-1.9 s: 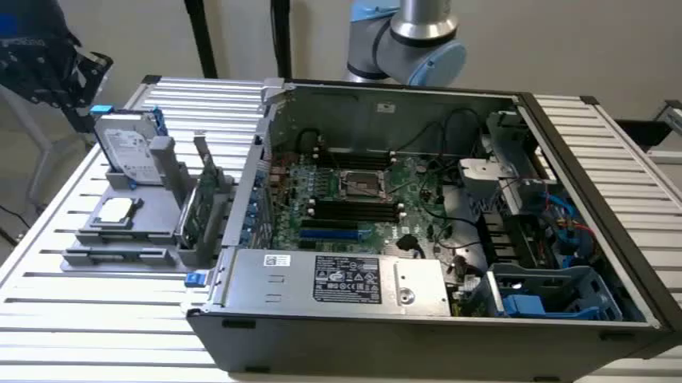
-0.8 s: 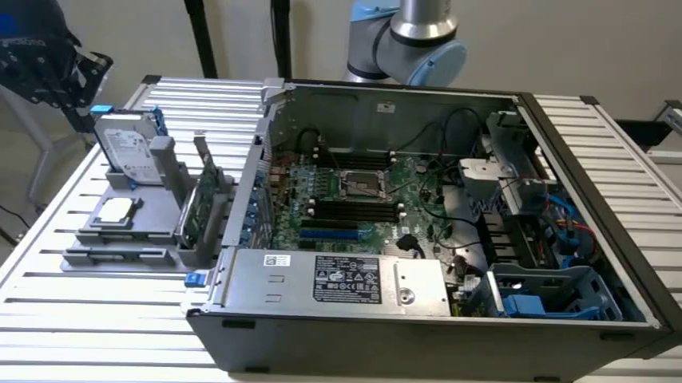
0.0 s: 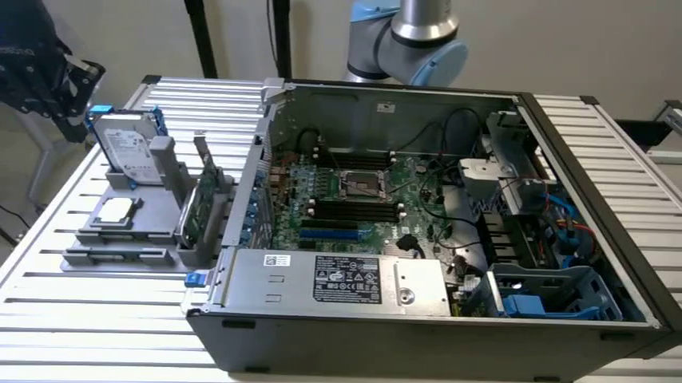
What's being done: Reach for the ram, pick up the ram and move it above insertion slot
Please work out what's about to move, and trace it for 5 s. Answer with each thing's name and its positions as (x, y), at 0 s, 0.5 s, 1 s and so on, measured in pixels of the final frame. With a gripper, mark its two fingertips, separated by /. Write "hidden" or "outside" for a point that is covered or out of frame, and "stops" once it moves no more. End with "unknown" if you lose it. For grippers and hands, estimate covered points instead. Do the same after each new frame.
gripper: (80, 137)/(80, 137) (72, 151)/(72, 151) (75, 159)/(75, 159) (84, 164)/(83, 164) (84, 166)/(84, 166) stops

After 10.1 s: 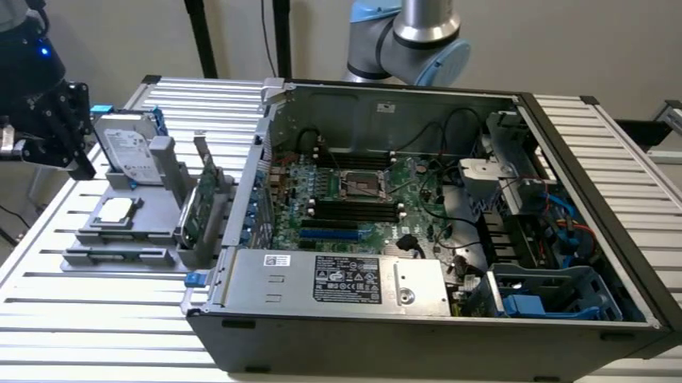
gripper: (86, 177)/(86, 178) (86, 177)/(86, 178) (89, 174)/(84, 182) (92, 175)/(84, 191) (95, 181)/(86, 198) (97, 187)/(89, 204) (99, 194)/(91, 211) (101, 201)/(93, 218) (103, 208)/(95, 225) (105, 214)/(97, 231) (107, 220)/(100, 237)

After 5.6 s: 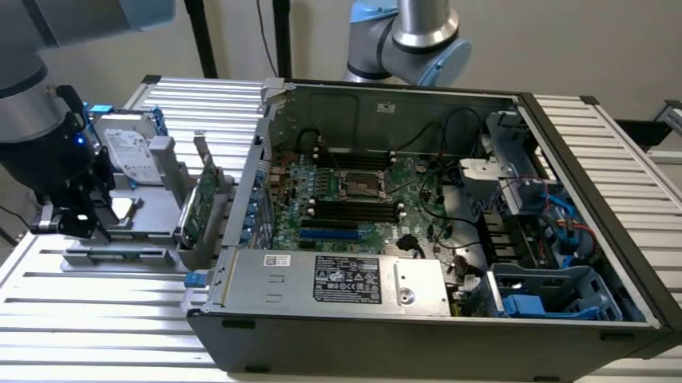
gripper: (110, 225)/(103, 242) (113, 229)/(106, 246) (116, 233)/(109, 249) (118, 236)/(112, 252) (120, 239)/(113, 256) (121, 243)/(114, 259) (123, 246)/(116, 263) stops

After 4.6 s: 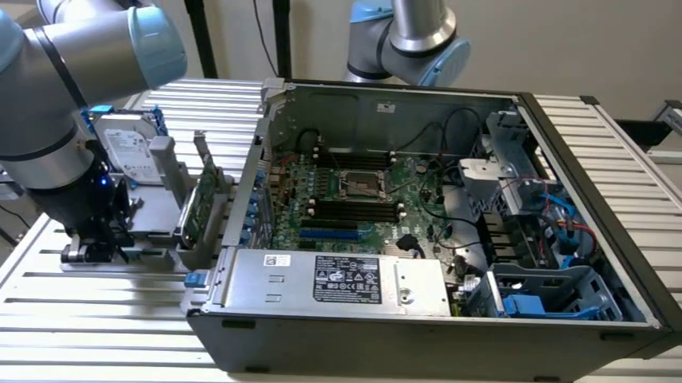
green RAM stick: (117, 255) (117, 255) (117, 255) (117, 255) (115, 253) (110, 247) (103, 238) (99, 229) (99, 218) (103, 206) (111, 193)
gripper: (125, 247)/(119, 263) (123, 254)/(122, 257) (123, 255)/(122, 257) (123, 255)/(122, 257) (122, 254)/(121, 256) (118, 248)/(117, 250) (113, 240)/(112, 242) (106, 230)/(105, 232) (103, 219)/(102, 221) (108, 208)/(107, 210) (118, 195)/(117, 197)

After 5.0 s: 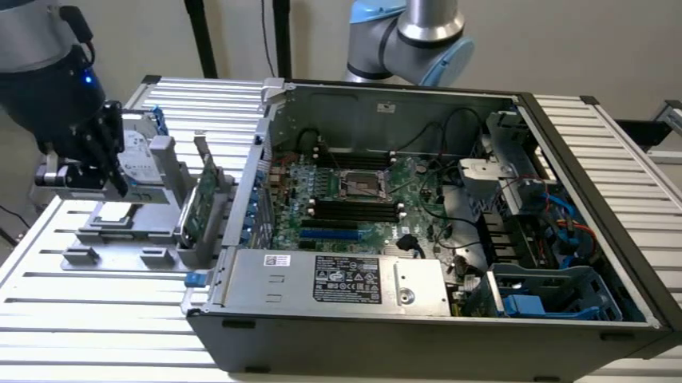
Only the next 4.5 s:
green RAM stick: (111, 193) (121, 179) (131, 165) (143, 150) (161, 141) (181, 135) (203, 132) (228, 133) (250, 135) (272, 137)
gripper: (118, 195)/(117, 197) (130, 182)/(129, 184) (143, 167)/(142, 169) (158, 152)/(157, 154) (176, 139)/(175, 142) (197, 135)/(197, 138) (220, 132)/(220, 135) (243, 132)/(243, 134) (266, 134)/(265, 136) (287, 137)/(287, 139)

